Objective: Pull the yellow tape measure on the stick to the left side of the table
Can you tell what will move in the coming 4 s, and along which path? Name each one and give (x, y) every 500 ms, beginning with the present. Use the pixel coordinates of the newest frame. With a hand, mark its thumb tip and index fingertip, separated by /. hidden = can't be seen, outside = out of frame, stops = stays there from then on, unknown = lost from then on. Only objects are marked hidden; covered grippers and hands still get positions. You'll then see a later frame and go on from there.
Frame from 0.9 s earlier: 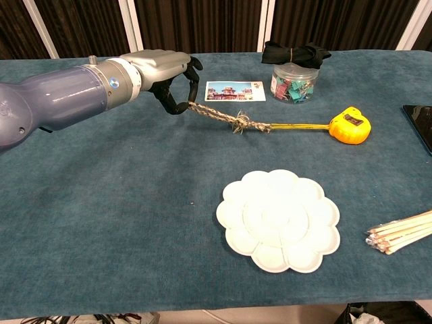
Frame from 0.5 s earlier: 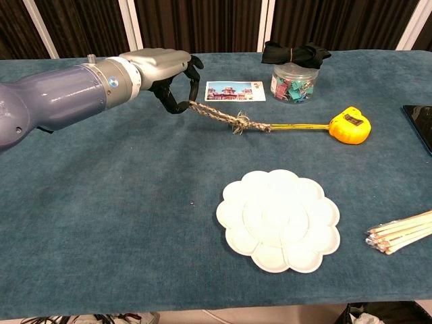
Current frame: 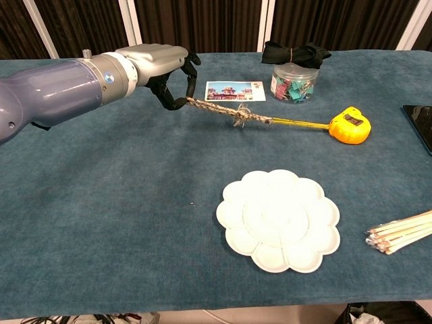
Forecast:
yellow tape measure: (348, 126) (336, 126) (293, 126) (207, 130) (120, 141) (52, 157) (16, 167) stops
knotted twine rope: (231, 113) (218, 103) (171, 86) (79, 79) (5, 103) hidden hidden hidden hidden
robot hand with black fingers: (185, 101)/(190, 97) (169, 90)/(174, 85) (118, 66)/(124, 60) (38, 41)/(46, 33) outside outside outside outside outside

